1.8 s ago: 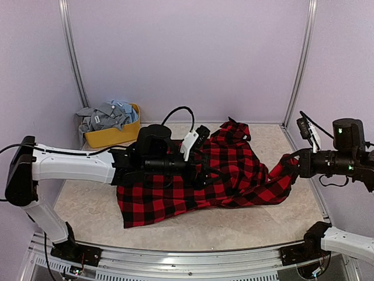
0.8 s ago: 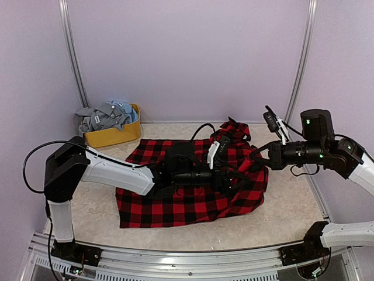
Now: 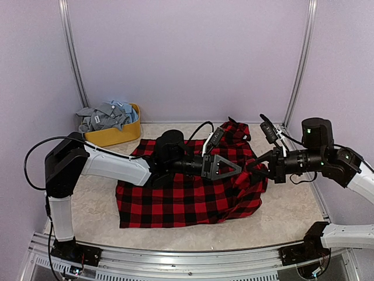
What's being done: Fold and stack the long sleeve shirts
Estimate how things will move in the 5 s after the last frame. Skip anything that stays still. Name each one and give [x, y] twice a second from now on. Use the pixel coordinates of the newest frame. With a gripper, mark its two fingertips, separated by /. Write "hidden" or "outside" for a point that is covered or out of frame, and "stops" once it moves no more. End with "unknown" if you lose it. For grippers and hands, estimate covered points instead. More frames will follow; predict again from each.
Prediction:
red and black plaid shirt: [193, 180] [194, 181] [195, 181] [198, 183] [198, 185] [198, 187] [199, 188] [200, 187] stops
robot's left gripper: [238, 171]/[241, 171] [244, 171]/[246, 174] [235, 177]/[235, 178] [272, 221]/[272, 222] [260, 246]/[260, 246] [251, 255]/[251, 256] [252, 260]/[252, 260] [259, 251]/[259, 252] [241, 200]/[241, 201] [228, 184]/[228, 184] [227, 185]/[227, 185]
robot's right gripper: [247, 167]/[247, 167] [244, 165]/[244, 165] [250, 159]/[259, 153] [257, 147]/[274, 147] [251, 171]/[267, 172] [247, 179]/[261, 181] [252, 175]/[266, 175] [253, 167]/[270, 167] [254, 149]/[266, 147] [252, 173]/[252, 167] [240, 184]/[236, 173]

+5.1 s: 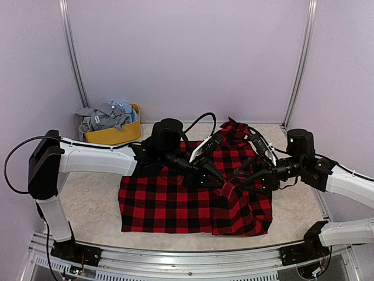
red and black plaid shirt: [199, 184] [199, 184] [199, 185] [199, 185] [199, 183] [199, 178] [199, 178] [199, 177] [199, 177] [199, 176] [199, 174]
robot's left gripper: [227, 185]/[227, 186] [226, 183]/[226, 183] [223, 187]/[222, 188] [199, 158]/[204, 170] [161, 166]/[171, 183] [154, 197]/[160, 218] [154, 208]/[158, 225] [154, 216]/[156, 228] [154, 225]/[155, 229] [153, 218]/[153, 218] [155, 202]/[155, 202]
robot's right gripper: [239, 187]/[234, 174] [237, 188]/[234, 182] [236, 182]/[236, 181] [244, 159]/[244, 159] [250, 132]/[251, 132] [251, 115]/[251, 115] [253, 121]/[253, 121] [253, 120]/[253, 120] [255, 122]/[255, 122] [261, 119]/[261, 119] [267, 112]/[268, 112]

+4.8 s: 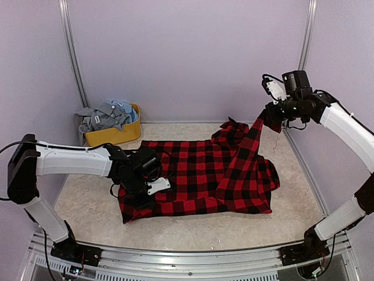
robot's left gripper: [152, 208]/[152, 208] [154, 199]/[154, 199] [153, 185]/[153, 185] [152, 184]/[152, 184] [150, 181]/[151, 182] [145, 173]/[147, 176] [143, 172]/[145, 175] [145, 168]/[147, 171] [146, 163]/[149, 167] [146, 154]/[150, 158] [144, 149]/[149, 153]
robot's right gripper: [267, 113]/[267, 113] [267, 114]/[267, 114] [266, 115]/[266, 115] [261, 112]/[261, 112] [257, 113]/[257, 113] [252, 103]/[252, 103] [244, 104]/[244, 104] [240, 92]/[240, 92] [239, 100]/[239, 100] [232, 137]/[232, 136] [227, 132]/[227, 132]

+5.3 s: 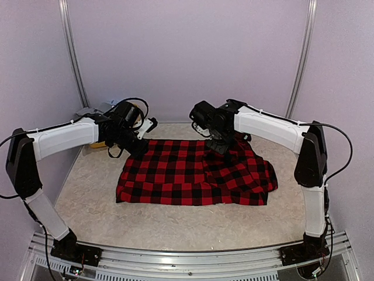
robot's left gripper: [142, 147]/[147, 151] [132, 137]/[142, 143] [121, 131]/[142, 136] [158, 176]/[174, 177] [190, 193]/[200, 194] [194, 194]/[202, 194] [194, 196]/[201, 196] [194, 196]/[200, 197] [197, 197]/[197, 197] [190, 184]/[190, 184] [169, 189]/[170, 189]
robot's right gripper: [223, 143]/[223, 143] [202, 184]/[203, 183] [198, 193]/[209, 178] [214, 175]/[227, 166] [216, 175]/[229, 167] [219, 177]/[232, 169] [220, 179]/[232, 171] [220, 180]/[233, 172] [221, 181]/[233, 173] [227, 170]/[240, 162] [228, 172]/[241, 164]

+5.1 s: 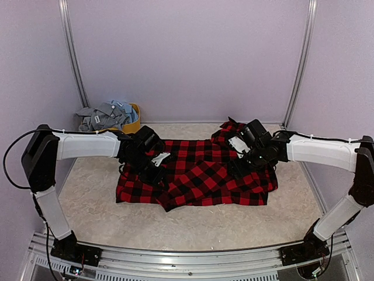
robot's left gripper: [168, 189]/[168, 189] [154, 182]/[154, 182] [148, 183]/[149, 183] [138, 187]/[147, 189] [141, 190]/[146, 190] [141, 192]/[146, 193] [143, 192]/[143, 192] [139, 182]/[139, 182] [136, 182]/[136, 183] [131, 182]/[136, 183] [125, 161]/[139, 161]
robot's right gripper: [228, 172]/[241, 165] [229, 173]/[242, 165] [230, 176]/[243, 168] [229, 179]/[242, 171] [229, 180]/[241, 172] [228, 180]/[241, 173] [228, 181]/[241, 174] [231, 180]/[244, 172] [233, 181]/[245, 172] [234, 187]/[246, 179] [231, 180]/[247, 170]

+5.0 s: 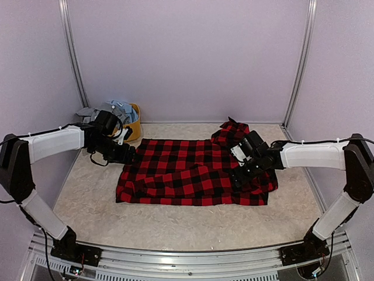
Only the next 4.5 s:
red and black plaid shirt: [198, 171] [198, 171] [198, 175] [199, 185] [199, 195] stops
robot's left gripper: [125, 161]/[139, 161] [140, 170]/[153, 169] [140, 180]/[154, 179] [139, 196]/[153, 195] [128, 207]/[144, 206] [123, 173]/[144, 169] [124, 162]/[139, 158] [134, 161]/[146, 158] [136, 160]/[146, 158] [137, 160]/[147, 159]
robot's right gripper: [231, 180]/[247, 170] [232, 181]/[248, 175] [233, 191]/[249, 189] [239, 202]/[255, 202] [242, 216]/[260, 214] [244, 167]/[263, 166] [240, 136]/[255, 138] [232, 133]/[245, 135] [232, 128]/[244, 130] [239, 134]/[241, 134]

